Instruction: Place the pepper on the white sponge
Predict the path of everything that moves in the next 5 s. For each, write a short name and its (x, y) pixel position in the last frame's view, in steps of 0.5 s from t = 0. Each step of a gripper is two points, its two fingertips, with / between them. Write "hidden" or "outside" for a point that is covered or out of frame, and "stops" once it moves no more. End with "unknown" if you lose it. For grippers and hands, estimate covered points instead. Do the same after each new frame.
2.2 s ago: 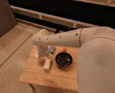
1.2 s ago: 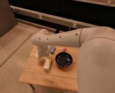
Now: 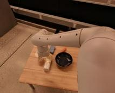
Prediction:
robot's right gripper: (40, 62)/(51, 60) (40, 60)/(51, 59) (42, 51)/(52, 52) (43, 51)/(53, 51) (43, 50)/(54, 51) (43, 50)/(53, 51) (43, 50)/(53, 51) (43, 50)/(53, 51) (45, 47)/(55, 49) (58, 46)/(68, 48) (60, 45)/(69, 47)

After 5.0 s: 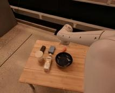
red chili pepper: (64, 50) (64, 50) (64, 50) (64, 50) (64, 50) (64, 50) (64, 50) (64, 50) (64, 49) (63, 46) (60, 44)
robot's right gripper: (60, 45)/(69, 47) (59, 46)/(68, 49) (60, 47)/(68, 50) (61, 46)/(69, 49) (60, 47)/(68, 50) (61, 48)/(68, 51) (62, 49)/(65, 50) (64, 49)/(65, 49) (66, 47)/(66, 48) (66, 42)/(66, 42) (61, 40)/(62, 40)

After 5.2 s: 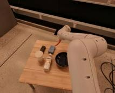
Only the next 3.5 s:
red chili pepper: (58, 43) (53, 43) (53, 46) (53, 47) (52, 47) (52, 48) (51, 49) (51, 49)
robot's right gripper: (59, 40)/(59, 40) (55, 41)/(56, 41) (56, 44)/(56, 44) (55, 44)/(56, 45) (54, 44)/(54, 45) (53, 45)/(54, 45) (50, 45)/(56, 47) (49, 45)/(58, 47)

